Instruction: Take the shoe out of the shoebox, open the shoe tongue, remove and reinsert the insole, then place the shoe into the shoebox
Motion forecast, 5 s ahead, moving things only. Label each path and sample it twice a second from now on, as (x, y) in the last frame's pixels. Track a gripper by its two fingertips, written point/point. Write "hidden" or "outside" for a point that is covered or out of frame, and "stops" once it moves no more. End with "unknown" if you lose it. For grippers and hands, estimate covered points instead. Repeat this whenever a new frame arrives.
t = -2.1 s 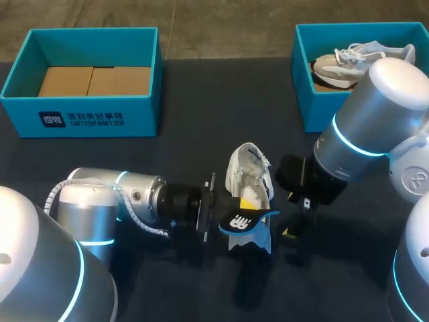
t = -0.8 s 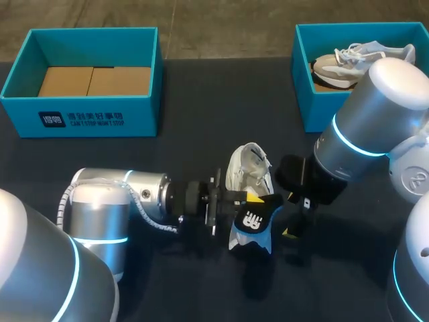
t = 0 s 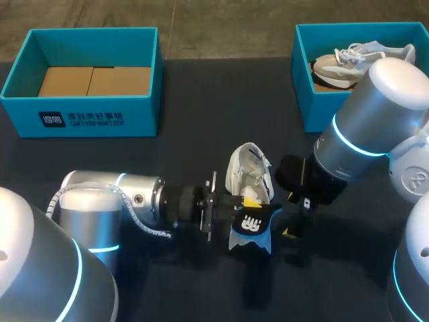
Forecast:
black and blue insole: (254, 212) (253, 214) (251, 217) (248, 219) (249, 221) (248, 219) (247, 216) (247, 213) (249, 209) stops
robot's left gripper: (261, 208)/(261, 211) (261, 211)/(261, 214) (258, 214)/(258, 216) (253, 215)/(253, 217) (254, 216)/(254, 218) (253, 213)/(253, 216) (252, 212)/(252, 215) (252, 210)/(252, 212) stops

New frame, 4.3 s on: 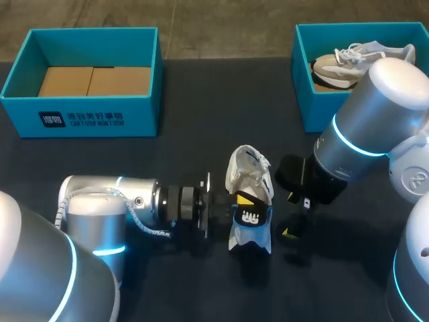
black and blue insole: (251, 207) (252, 208) (253, 209) (253, 213) (253, 216) (254, 213) (255, 209) (254, 206) (253, 203) stops
robot's left gripper: (253, 205)/(253, 208) (254, 206)/(254, 209) (254, 208)/(254, 210) (254, 205)/(253, 213) (255, 202)/(255, 214) (258, 201)/(257, 213) (263, 202)/(262, 212) (264, 206)/(264, 209) (260, 204)/(259, 207) stops

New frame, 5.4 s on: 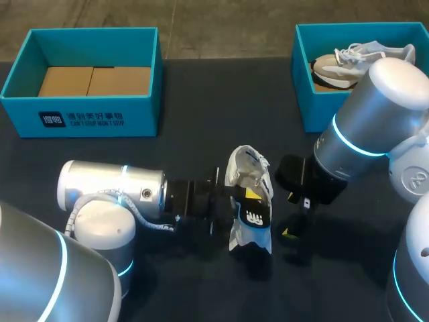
black and blue insole: (252, 205) (251, 204) (251, 201) (250, 197) (250, 195) stops
robot's left gripper: (260, 200)/(259, 210) (262, 200)/(261, 212) (260, 206)/(260, 209) (258, 207)/(258, 209) (257, 203)/(257, 205) (261, 200)/(260, 209) (260, 205)/(260, 210) (257, 207)/(257, 209) (256, 201)/(256, 204) (259, 202)/(259, 209) (255, 209)/(255, 211)

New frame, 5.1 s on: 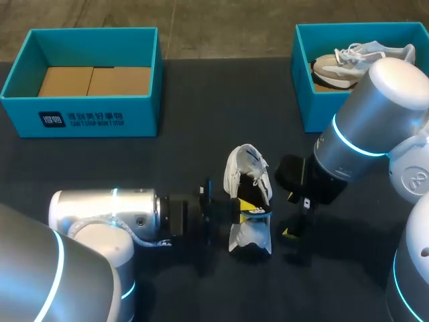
robot's left gripper: (255, 209)/(255, 211) (254, 203)/(253, 205) (256, 197)/(256, 209) (254, 208)/(254, 211) (252, 204)/(252, 206) (256, 200)/(255, 208) (256, 208)/(256, 212) (254, 209)/(253, 211) (254, 205)/(254, 207) (255, 202)/(253, 214) (254, 211)/(254, 213)

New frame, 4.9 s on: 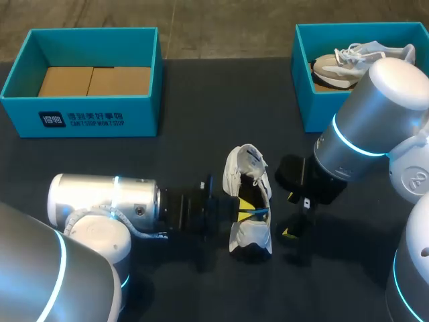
robot's left gripper: (254, 209)/(254, 211) (253, 210)/(252, 212) (254, 207)/(254, 209) (251, 199)/(249, 214) (240, 191)/(237, 206) (233, 185)/(227, 198) (229, 184)/(221, 196) (225, 187)/(225, 187) (229, 186)/(228, 186) (226, 185)/(225, 185) (227, 179)/(226, 179)
robot's right gripper: (288, 235)/(292, 204) (288, 235)/(292, 204) (288, 235)/(292, 204) (288, 235)/(292, 204) (288, 235)/(292, 204) (288, 235)/(292, 204) (288, 235)/(292, 204) (309, 220)/(310, 189) (339, 215)/(336, 183) (351, 212)/(345, 180) (374, 205)/(365, 173)

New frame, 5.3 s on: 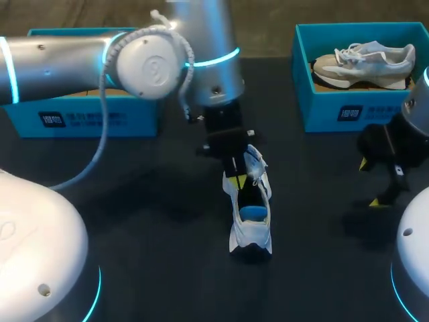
black and blue insole: (251, 194) (251, 194) (251, 195) (251, 196) (251, 197) (251, 199) (251, 200) stops
robot's left gripper: (240, 186)/(240, 186) (246, 198)/(245, 198) (247, 206)/(246, 206) (250, 202)/(249, 202) (254, 215)/(253, 215) (254, 221)/(253, 221) (251, 219)/(251, 219) (249, 214)/(248, 214) (245, 221)/(244, 221) (249, 230)/(249, 230) (250, 232)/(249, 232)

